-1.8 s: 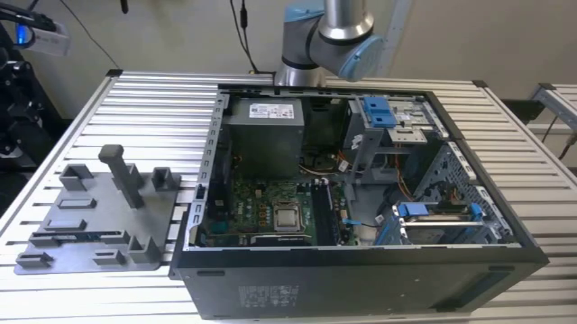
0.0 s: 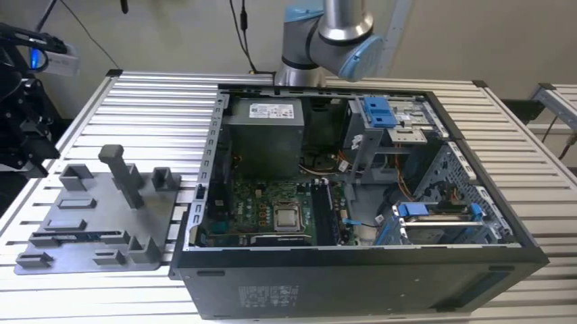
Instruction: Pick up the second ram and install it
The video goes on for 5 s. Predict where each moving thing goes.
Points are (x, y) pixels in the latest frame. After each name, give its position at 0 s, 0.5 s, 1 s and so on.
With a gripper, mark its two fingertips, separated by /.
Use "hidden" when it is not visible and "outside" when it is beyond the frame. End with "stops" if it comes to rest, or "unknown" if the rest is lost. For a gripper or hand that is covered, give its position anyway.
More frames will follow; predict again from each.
gripper: (50, 161)/(40, 180) (52, 164)/(43, 183) (54, 168)/(45, 186) (57, 171)/(48, 189) (59, 175)/(51, 193) (62, 178)/(53, 196) (64, 181)/(55, 199) (66, 185)/(58, 203) (68, 189)/(60, 206) (70, 192)/(62, 210) (70, 196)/(63, 214)

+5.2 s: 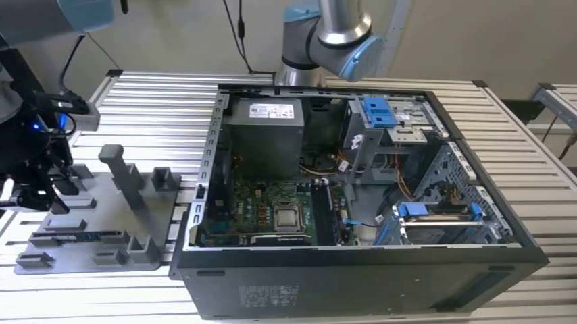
gripper: (71, 198)/(63, 216) (72, 203)/(64, 221) (73, 208)/(65, 226) (73, 214)/(66, 233) (75, 220)/(67, 238) (77, 223)/(70, 241) (79, 226)/(72, 244) (81, 228)/(74, 246) stops

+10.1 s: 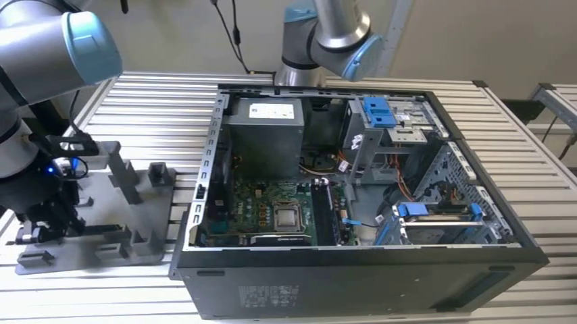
RAM stick: (78, 231) (76, 229) (75, 227) (74, 225) (73, 223) (71, 221) (70, 219) (69, 217) (68, 215) (67, 213) (65, 211)
gripper: (78, 234)/(77, 237) (75, 232)/(75, 234) (75, 231)/(74, 234) (74, 230)/(73, 232) (71, 227)/(70, 229) (68, 223)/(66, 226) (66, 221)/(65, 224) (65, 220)/(64, 222) (65, 219)/(64, 221) stops

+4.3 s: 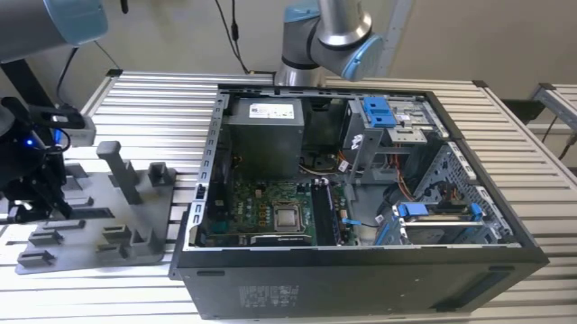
RAM stick: (68, 214) (66, 212) (64, 210) (62, 207) (60, 204) (58, 202) (57, 200) (55, 198) (54, 197) (53, 195) (50, 192)
gripper: (64, 218)/(63, 221) (63, 216)/(62, 219) (61, 214)/(59, 216) (58, 211)/(57, 213) (55, 208)/(54, 210) (53, 206)/(52, 208) (52, 204)/(51, 207) (51, 203)/(49, 205) (49, 202)/(48, 204) (47, 199)/(46, 202) (44, 196)/(43, 198)

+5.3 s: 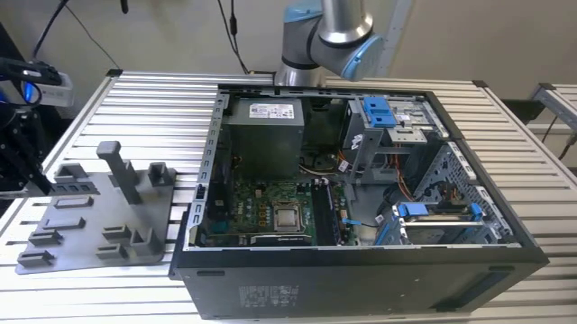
RAM stick: (49, 190) (45, 186) (41, 181) (36, 175) (32, 170) (28, 165) (25, 161) (22, 156) (18, 152) stops
gripper: (42, 194)/(41, 196) (39, 191)/(38, 193) (34, 185)/(33, 188) (29, 180)/(28, 182) (24, 174)/(22, 176) (19, 168)/(17, 171) (14, 164)/(13, 166) (10, 159)/(9, 162) (7, 156)/(5, 158) stops

